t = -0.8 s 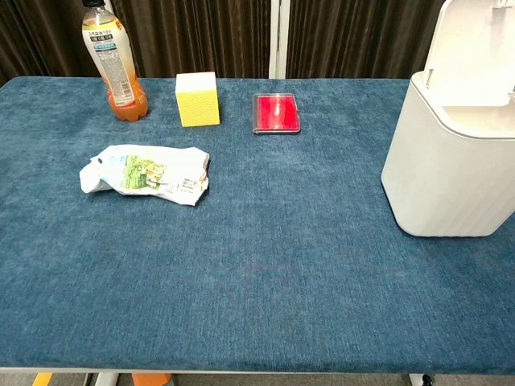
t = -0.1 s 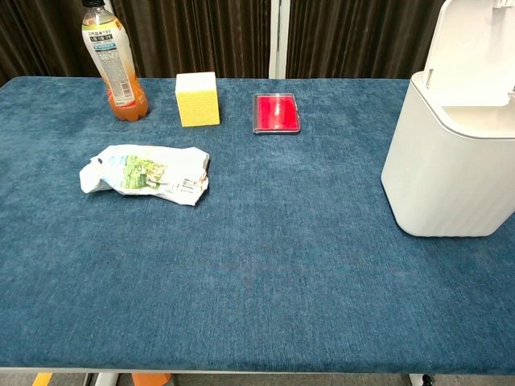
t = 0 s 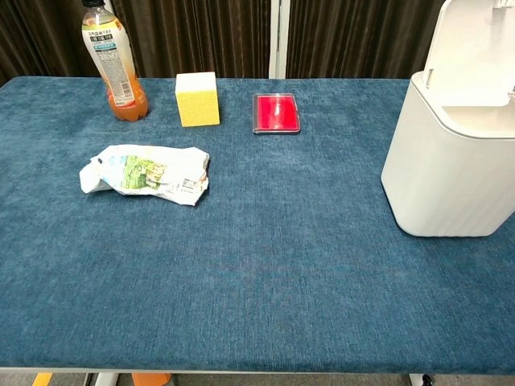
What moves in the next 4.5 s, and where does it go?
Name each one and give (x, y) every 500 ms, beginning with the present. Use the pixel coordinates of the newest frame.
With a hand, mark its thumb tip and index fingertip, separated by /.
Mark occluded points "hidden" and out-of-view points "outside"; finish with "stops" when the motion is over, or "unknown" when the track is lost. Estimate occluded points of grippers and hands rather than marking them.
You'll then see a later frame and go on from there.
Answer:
white trash bin lid: (478, 50) (478, 50) (478, 50) (478, 50) (482, 50) (483, 71) (481, 96) (480, 104) stops
black five-fingered robot hand: outside outside outside (483, 24)/(452, 32) (491, 27)/(461, 33) (505, 50)/(478, 60) (513, 80)/(494, 95) (513, 91)/(501, 109) (513, 90)/(501, 108) (513, 77)/(505, 94)

